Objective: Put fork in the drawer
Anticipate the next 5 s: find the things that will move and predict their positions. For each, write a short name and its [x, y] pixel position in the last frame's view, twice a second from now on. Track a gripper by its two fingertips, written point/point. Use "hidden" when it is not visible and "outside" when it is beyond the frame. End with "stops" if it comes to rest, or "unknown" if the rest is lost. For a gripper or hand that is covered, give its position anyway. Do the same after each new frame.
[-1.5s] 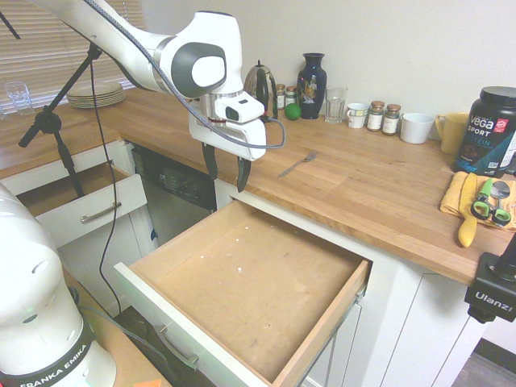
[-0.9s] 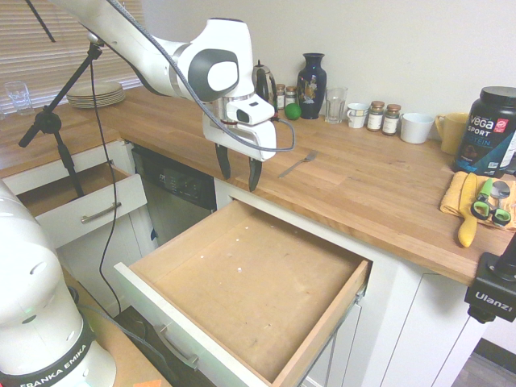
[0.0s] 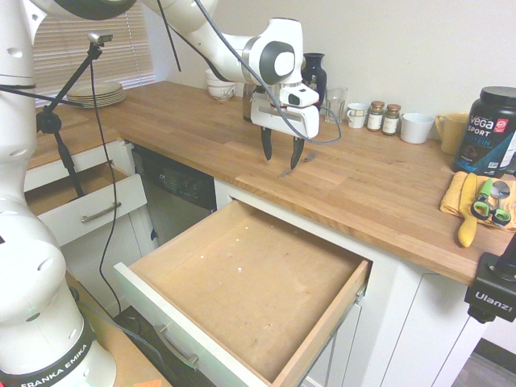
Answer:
silver fork: [300, 163] [300, 163] [300, 163] [300, 163] [299, 164] [296, 163] [301, 153] [304, 151] [306, 151] [307, 151] [308, 168]
gripper: [293, 167]/[271, 158] [303, 161]/[282, 153] [306, 164]/[285, 157] [305, 165]/[291, 160] [299, 165]/[293, 162] [294, 162]/[293, 162] [300, 148]/[299, 148] [303, 144]/[303, 144] [304, 146]/[304, 146] [307, 141]/[307, 141] [306, 135]/[306, 135]

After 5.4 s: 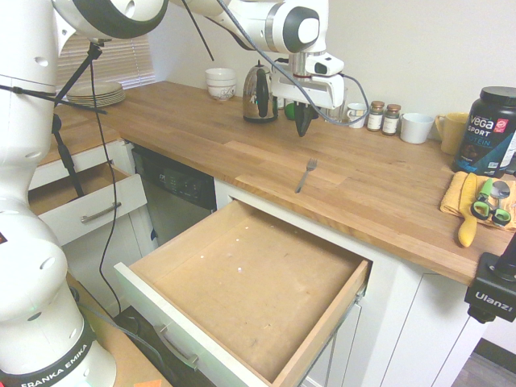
silver fork: [307, 174] [307, 174] [307, 174] [307, 174] [307, 174] [307, 174] [307, 174] [306, 172] [306, 168] [307, 154] [297, 155]
gripper: [304, 134]/[304, 134] [300, 149]/[300, 149] [309, 162]/[300, 160] [315, 169]/[296, 164] [322, 174]/[297, 167] [324, 174]/[299, 168] [317, 172]/[303, 169] [314, 172]/[308, 170] [309, 164]/[309, 164] [311, 151]/[311, 151] [302, 146]/[302, 146]

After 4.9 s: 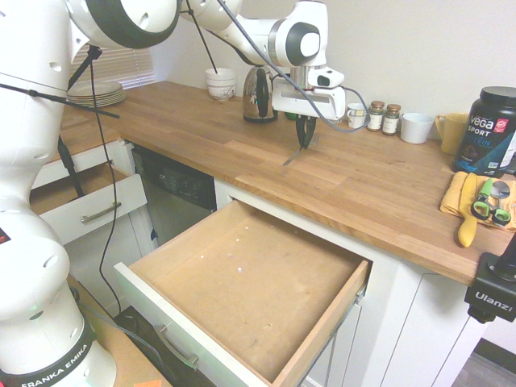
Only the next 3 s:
silver fork: [302, 148] [275, 181] [248, 213] [235, 246] [252, 269] [253, 272] [254, 274]
gripper: [306, 146]/[306, 146] [278, 156]/[278, 156] [248, 199]/[248, 199] [242, 242]/[242, 242] [258, 264]/[258, 264] stops

